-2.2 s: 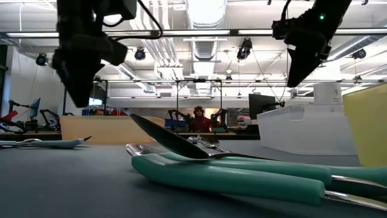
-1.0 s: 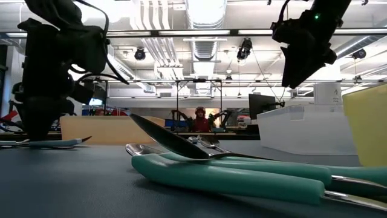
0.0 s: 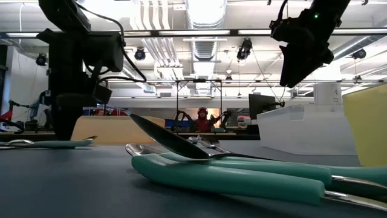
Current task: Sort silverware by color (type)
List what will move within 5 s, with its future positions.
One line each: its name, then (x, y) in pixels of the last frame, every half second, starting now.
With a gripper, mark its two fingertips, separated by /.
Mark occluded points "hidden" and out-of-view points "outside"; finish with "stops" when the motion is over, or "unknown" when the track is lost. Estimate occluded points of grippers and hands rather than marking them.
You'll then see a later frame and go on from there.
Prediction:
dark metal spoon: (64, 142) (115, 126) (172, 81) (210, 55) (230, 43) (235, 37) (239, 31) (276, 26) (335, 21) (370, 18) hidden
robot's left gripper: (67, 148)/(67, 148) (127, 124)/(127, 124) (184, 66)/(184, 66) (213, 53)/(213, 53) (231, 43)/(231, 43) (237, 33)/(237, 33) (237, 32)/(237, 32) (231, 28)/(231, 28) (201, 53)/(201, 53) (200, 51)/(200, 51) (154, 26)/(154, 26)
robot's right gripper: (283, 84)/(289, 86) (282, 84)/(289, 85) (263, 74)/(271, 78) (229, 40)/(237, 51) (230, 41)/(238, 52) (228, 37)/(235, 46) (232, 41)/(232, 42) (265, 34)/(265, 34) (383, 2)/(383, 2) outside outside

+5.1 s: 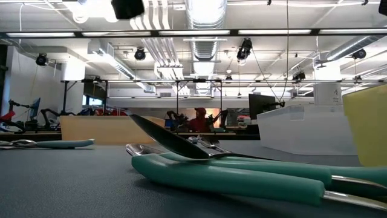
spoon with light blue handle: (12, 144) (12, 144) (12, 144) (12, 144) (12, 143) (11, 141) (14, 132) (53, 101) (112, 59) (162, 26) (182, 23)
spoon with light blue handle: (49, 144) (49, 144) (49, 144) (49, 144) (41, 144) (43, 137) (51, 139) (52, 144) stops
robot's left gripper: (141, 12)/(141, 12) (73, 9)/(73, 7) (37, 81)/(36, 76) outside outside outside outside (35, 106)/(35, 105) (132, 46)/(133, 45) (167, 25)/(167, 24) (193, 20)/(193, 19)
robot's right gripper: outside outside outside (327, 84)/(334, 96) (309, 88)/(315, 99) (302, 84)/(307, 96) (296, 75)/(301, 88) (261, 75)/(268, 86) (189, 18)/(193, 32) stops

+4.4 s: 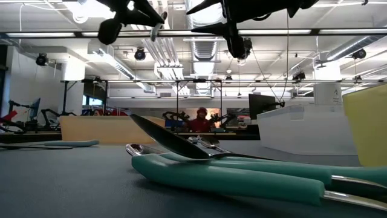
spoon with light blue handle: (158, 27) (178, 24) (194, 22) (200, 27) (254, 47) (343, 76) hidden hidden hidden hidden hidden
black spoon: (28, 147) (28, 147) (28, 147) (28, 147) (28, 147) (28, 147) (28, 147) (28, 147) (28, 147) (27, 147) (44, 127)
robot's left gripper: (163, 25)/(164, 25) (188, 24)/(189, 23) (195, 16)/(196, 16) (195, 19)/(197, 14) (184, 26)/(191, 16) (174, 38)/(180, 29) (97, 75)/(103, 69) (20, 113)/(29, 113) outside outside (2, 146)/(2, 146)
robot's right gripper: (188, 16)/(192, 30) (187, 18)/(191, 32) (190, 23)/(191, 28) (192, 28)/(192, 29) (258, 48)/(258, 49) (361, 80)/(361, 81) (360, 83)/(360, 88) (340, 84)/(340, 89) (336, 84)/(336, 89) (329, 84)/(330, 88) (328, 84)/(328, 88)

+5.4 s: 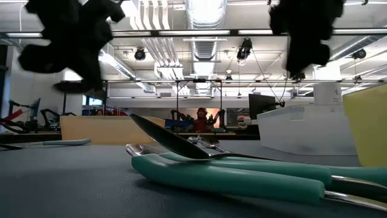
black spoon: (80, 87) (155, 36) (179, 35) (192, 38) (225, 50) (312, 40) hidden hidden hidden hidden hidden
robot's left gripper: (101, 89)/(101, 89) (163, 37)/(163, 37) (194, 35)/(194, 35) (195, 34)/(195, 34) (198, 25)/(202, 21) (170, 31)/(178, 27) (153, 44)/(160, 43) (144, 47)/(148, 47) (111, 43)/(113, 42) (61, 83)/(62, 82) (61, 129)/(67, 129)
robot's right gripper: (283, 67)/(286, 75) (201, 17)/(206, 31) (184, 16)/(189, 30) (191, 28)/(191, 30) (199, 40)/(199, 40) (302, 33)/(302, 33) outside outside outside outside outside

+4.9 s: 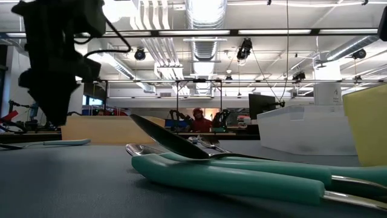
spoon with light blue handle: (46, 144) (46, 144) (56, 142) (104, 117) (158, 82) (165, 75) (172, 68) (182, 65) (192, 62) (209, 67) (279, 75)
robot's left gripper: (57, 125)/(61, 125) (56, 138)/(62, 139) (51, 152)/(54, 153) (122, 124)/(123, 123) (172, 77)/(173, 76) (177, 70)/(177, 69) (177, 66)/(178, 65) (190, 63)/(190, 62) (199, 53)/(199, 52) (198, 56)/(202, 44) (200, 55)/(205, 36)
robot's right gripper: outside outside outside outside (295, 47)/(293, 64) (216, 57)/(225, 69) (193, 50)/(200, 64) (191, 48)/(199, 63) (193, 51)/(197, 59) (195, 54)/(196, 56) (268, 69)/(269, 69)

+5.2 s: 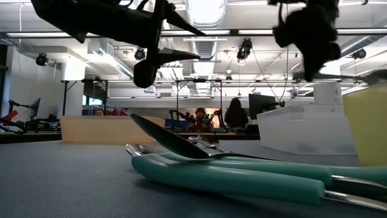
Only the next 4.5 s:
robot's left gripper: (200, 55)/(205, 37) (194, 57)/(199, 33) outside outside outside outside outside outside outside outside
robot's right gripper: (310, 80)/(310, 81) (328, 93)/(329, 96) (332, 93)/(329, 95) (320, 91)/(315, 94) (305, 89)/(306, 93) (303, 86)/(309, 91) (309, 83)/(315, 89) stops

